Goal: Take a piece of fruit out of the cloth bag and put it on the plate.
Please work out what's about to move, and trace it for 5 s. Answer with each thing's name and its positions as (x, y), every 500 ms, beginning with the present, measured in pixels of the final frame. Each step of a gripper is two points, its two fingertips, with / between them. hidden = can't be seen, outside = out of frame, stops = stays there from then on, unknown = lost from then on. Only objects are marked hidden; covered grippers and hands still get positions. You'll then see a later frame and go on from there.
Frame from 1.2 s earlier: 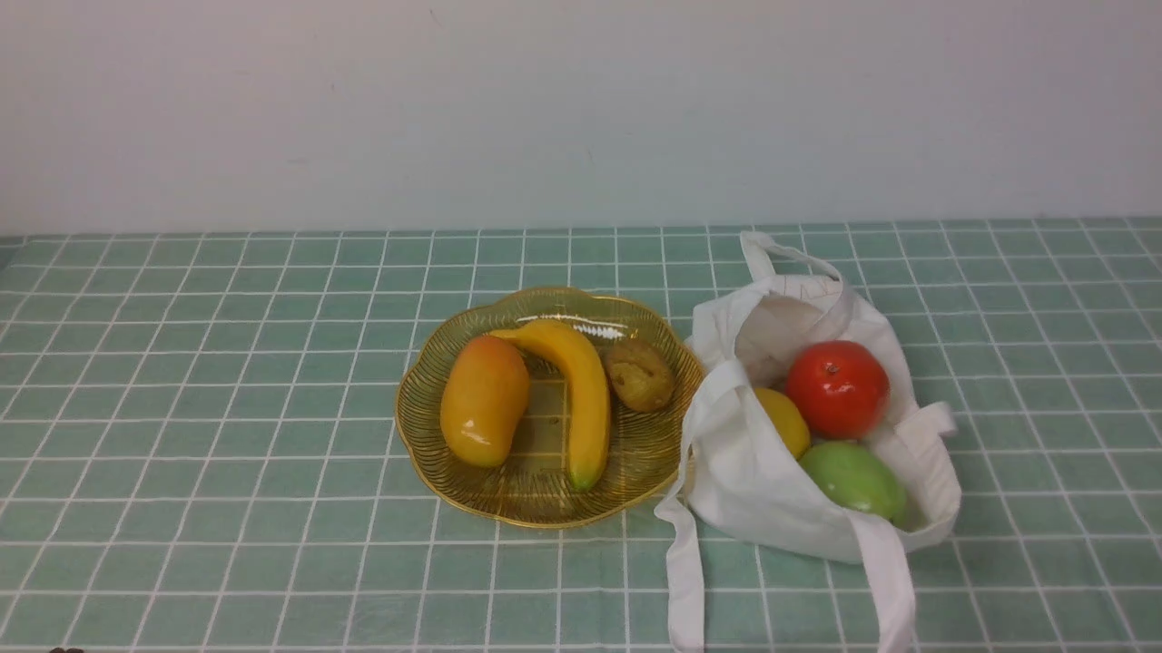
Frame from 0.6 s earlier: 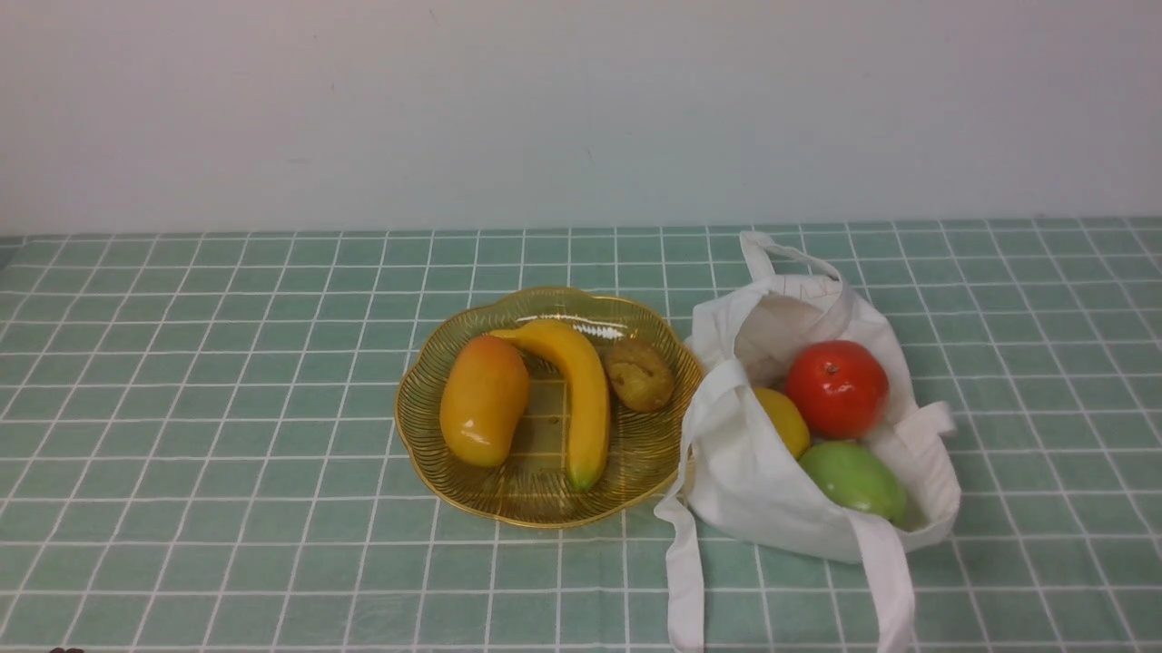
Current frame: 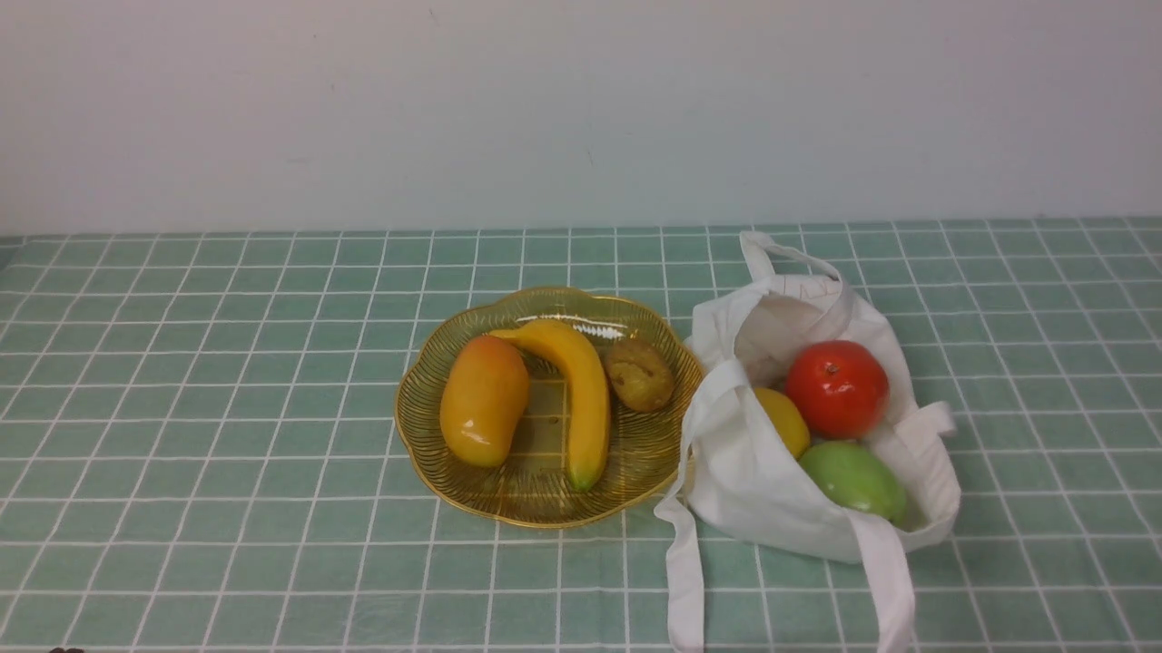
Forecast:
red tomato: (837, 388) (837, 388) (837, 388) (837, 388) (837, 388) (837, 389) (837, 390) (852, 362) (817, 314) (556, 365) (536, 422)
robot's right gripper: outside outside outside outside (1018, 429)/(1021, 429) (815, 352)/(874, 345) (806, 382)/(889, 382) (824, 368)/(899, 361) (793, 282)/(873, 274) (539, 372)/(613, 345) (532, 327)/(615, 293)

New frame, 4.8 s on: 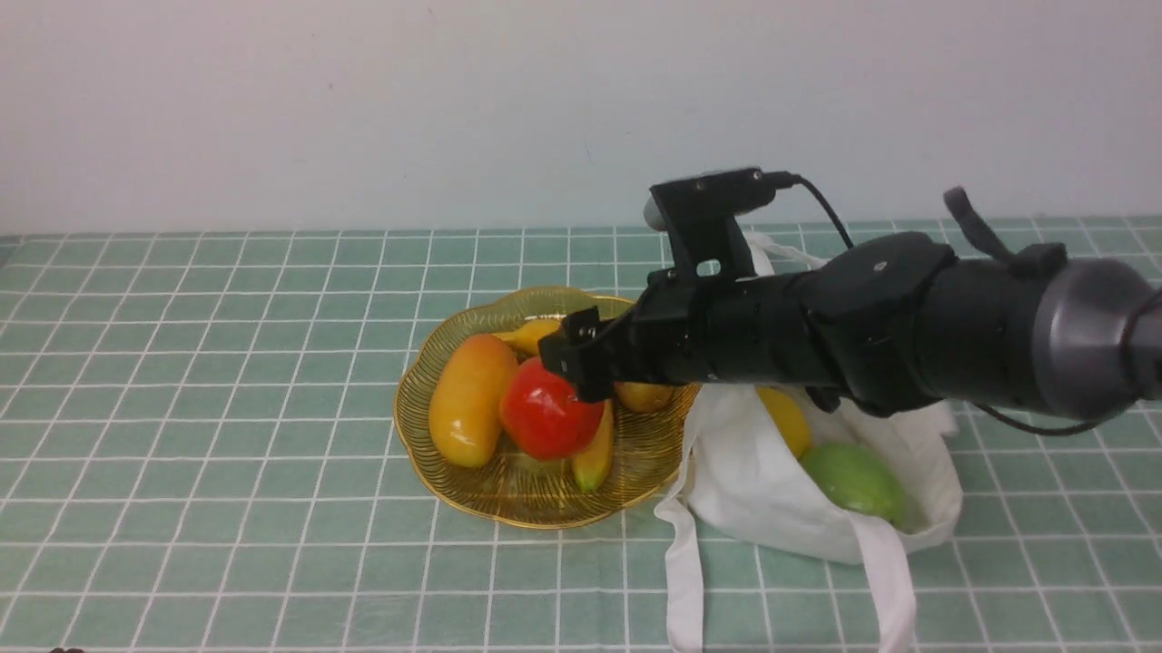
red tomato: (550, 408) (516, 443) stops
robot's right gripper: (547, 351)/(629, 323) (624, 261)/(681, 228) outside outside outside outside outside outside stops

